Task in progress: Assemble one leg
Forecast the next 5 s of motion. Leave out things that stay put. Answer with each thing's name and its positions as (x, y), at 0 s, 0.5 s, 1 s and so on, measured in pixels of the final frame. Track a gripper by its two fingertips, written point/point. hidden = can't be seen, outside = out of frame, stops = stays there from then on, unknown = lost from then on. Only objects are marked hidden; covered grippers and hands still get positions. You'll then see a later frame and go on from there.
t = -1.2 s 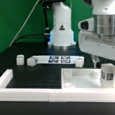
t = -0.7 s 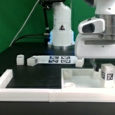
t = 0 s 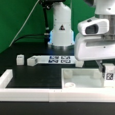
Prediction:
gripper: (105, 72)/outside (103, 71)/(113, 72) (102, 71)/(111, 74) (104, 70)/(109, 74) (103, 69)/outside (100, 72)/outside (101, 75)/outside (105, 74)/(114, 71) (106, 74)/(114, 72) (103, 72)/(113, 73) (104, 71)/(112, 74)

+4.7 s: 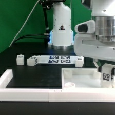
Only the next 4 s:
white table leg with tags: (107, 77) (108, 77) (107, 77) (108, 77) (108, 77) (107, 77) (106, 77) (102, 76) (99, 76)
white square tabletop: (91, 81) (91, 80) (90, 81) (90, 81) (90, 81) (90, 81) (89, 81) (85, 79) (82, 79)
gripper: (103, 72)/(113, 74) (104, 71)/(111, 75) (103, 70)/(113, 76) (98, 71)/outside (97, 74)/outside (101, 74)/(114, 72) (101, 74)/(111, 73) (100, 73)/(110, 74) (92, 70)/(101, 74)

